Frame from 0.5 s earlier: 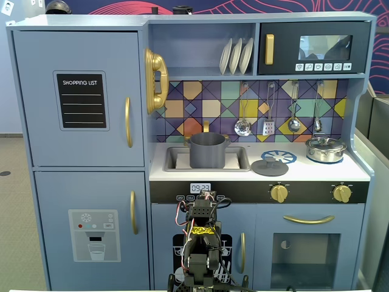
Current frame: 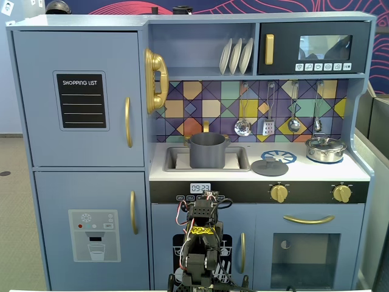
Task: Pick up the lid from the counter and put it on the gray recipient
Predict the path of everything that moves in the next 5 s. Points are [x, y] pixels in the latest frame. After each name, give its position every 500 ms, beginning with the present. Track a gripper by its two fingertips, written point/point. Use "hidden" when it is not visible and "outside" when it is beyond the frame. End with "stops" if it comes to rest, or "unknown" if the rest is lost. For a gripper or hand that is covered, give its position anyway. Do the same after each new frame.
gray round lid: [269, 167] [269, 167] [269, 167] [269, 167] [269, 167] [269, 167] [265, 160] [242, 135] [217, 132] [208, 137] [208, 137]
black robot gripper: [208, 211]/[212, 211] [224, 194]/[232, 194] [240, 177]/[251, 177] [253, 165]/[267, 166] [262, 162]/[275, 163] [266, 161]/[275, 161] [262, 154]/[268, 155] [239, 129]/[246, 130] [214, 126]/[221, 127] [205, 131]/[211, 131] [204, 132]/[212, 132]

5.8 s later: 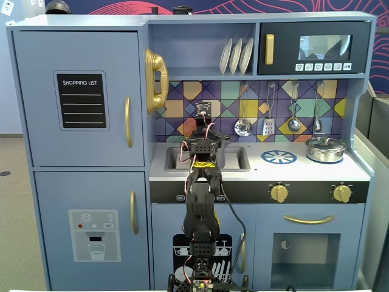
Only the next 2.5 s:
black robot gripper: [199, 134]/[213, 133] [201, 164]/[210, 164] [202, 192]/[208, 192] [202, 212]/[206, 212] stops

